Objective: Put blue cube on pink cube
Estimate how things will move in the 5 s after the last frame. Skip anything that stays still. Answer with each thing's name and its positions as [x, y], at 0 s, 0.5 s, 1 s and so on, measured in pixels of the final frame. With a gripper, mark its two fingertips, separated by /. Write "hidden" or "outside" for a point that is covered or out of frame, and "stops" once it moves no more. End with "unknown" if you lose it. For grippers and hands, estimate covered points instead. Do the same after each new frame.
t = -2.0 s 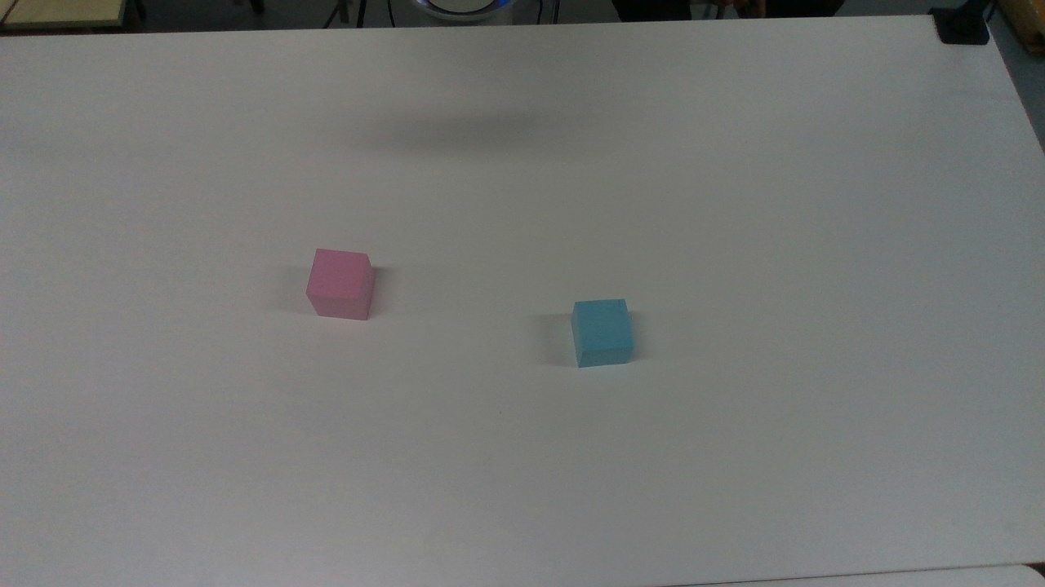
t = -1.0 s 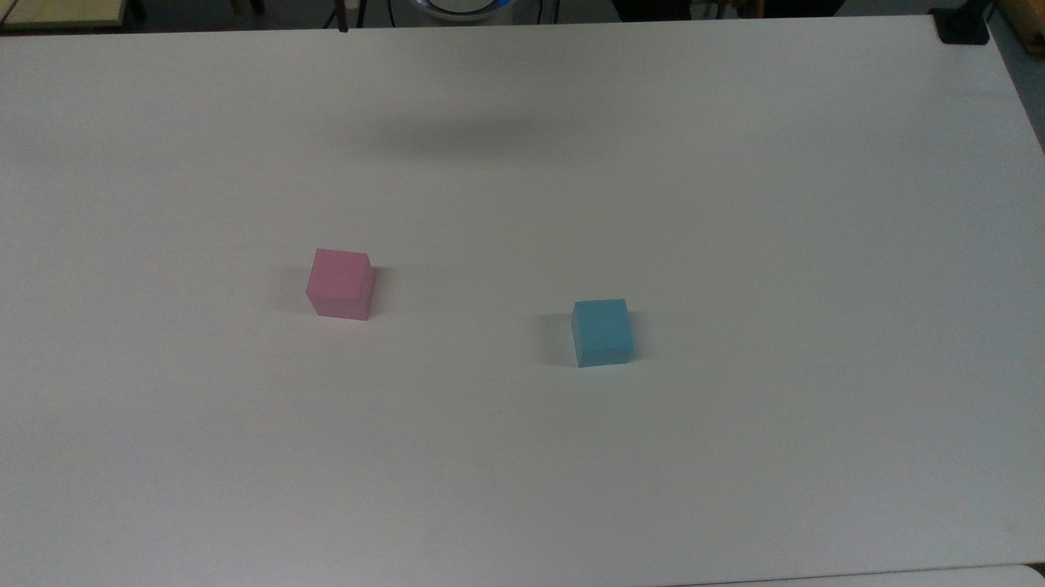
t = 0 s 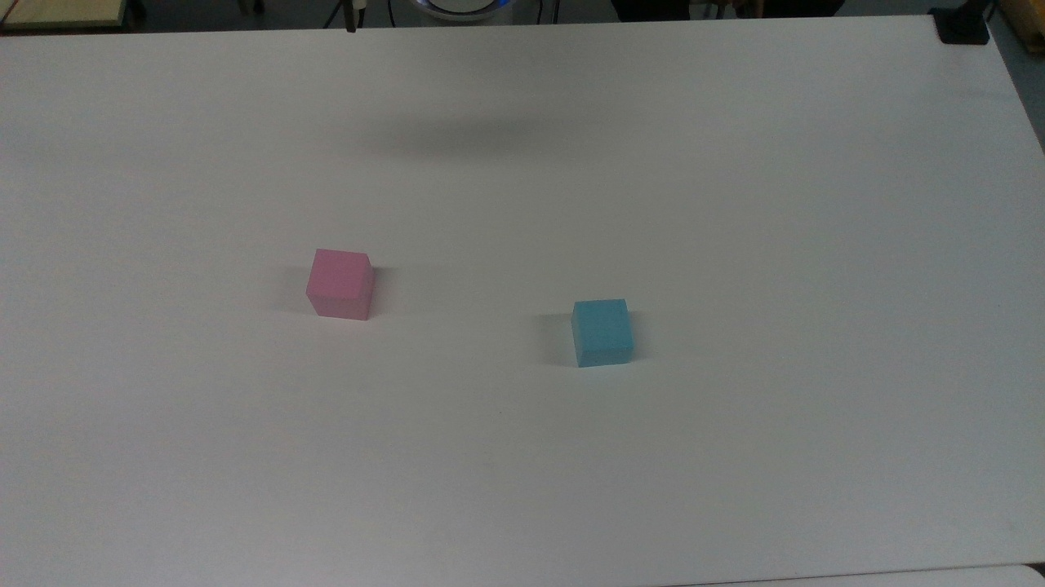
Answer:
gripper: [258, 19]/[349, 31] [260, 20]/[351, 32] [267, 26]/[358, 37] [277, 35]/[368, 46] [280, 42]/[370, 52] [295, 73]/[383, 82] [401, 192]/[485, 195] [528, 284]/[608, 287] [542, 318]/[618, 319] [555, 308]/[631, 308] [580, 311]/[655, 308]

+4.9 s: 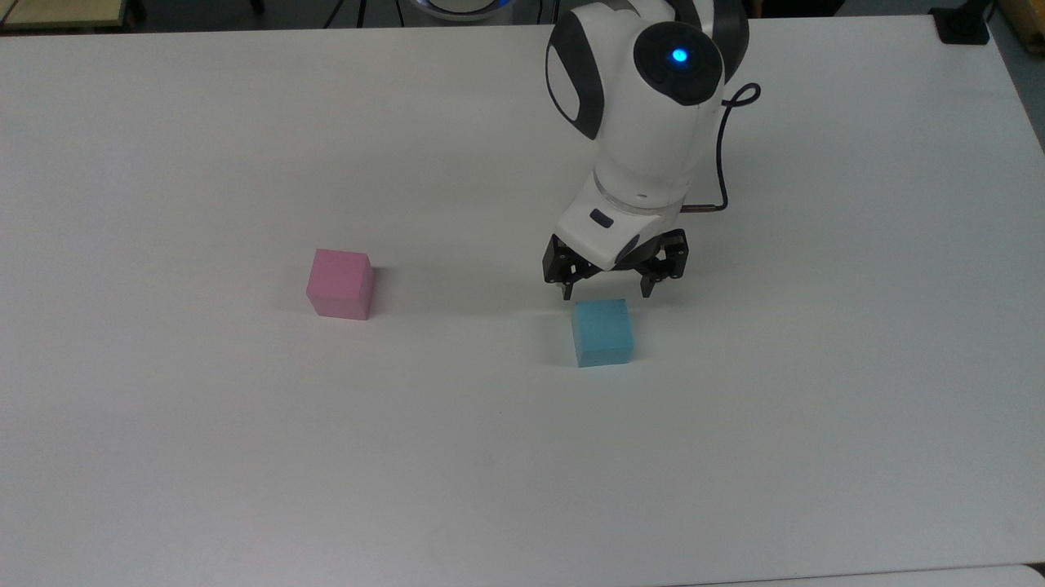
blue cube: [603, 333] [603, 333] [603, 333] [608, 336] [571, 303] [491, 215] [392, 172] [344, 198] [328, 226] [317, 250] [320, 256]
gripper: [574, 307]/[650, 305] [582, 328]/[657, 326] [576, 337]/[646, 334] [588, 342]/[636, 340] [543, 301]/[595, 303] [466, 196]/[521, 202] [366, 142]/[421, 145] [322, 192]/[371, 198] [310, 221]/[357, 228] [300, 249]/[346, 257] [303, 255]/[348, 262]

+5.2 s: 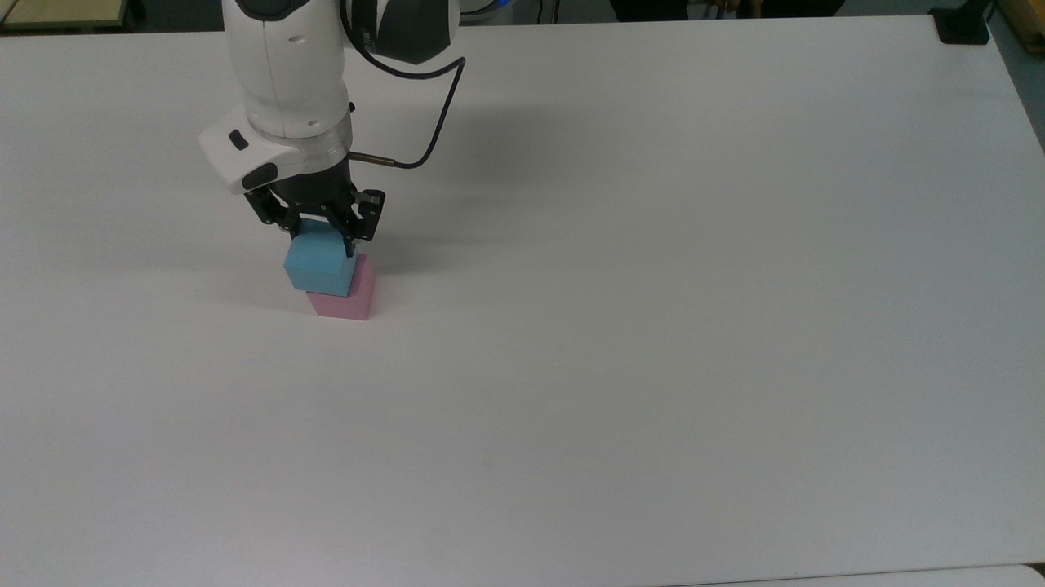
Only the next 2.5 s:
gripper: [306, 258]/[351, 266] [285, 247]/[359, 262] [236, 163]/[312, 188] [186, 2]/[264, 30] outside/[362, 1] outside/[366, 6]

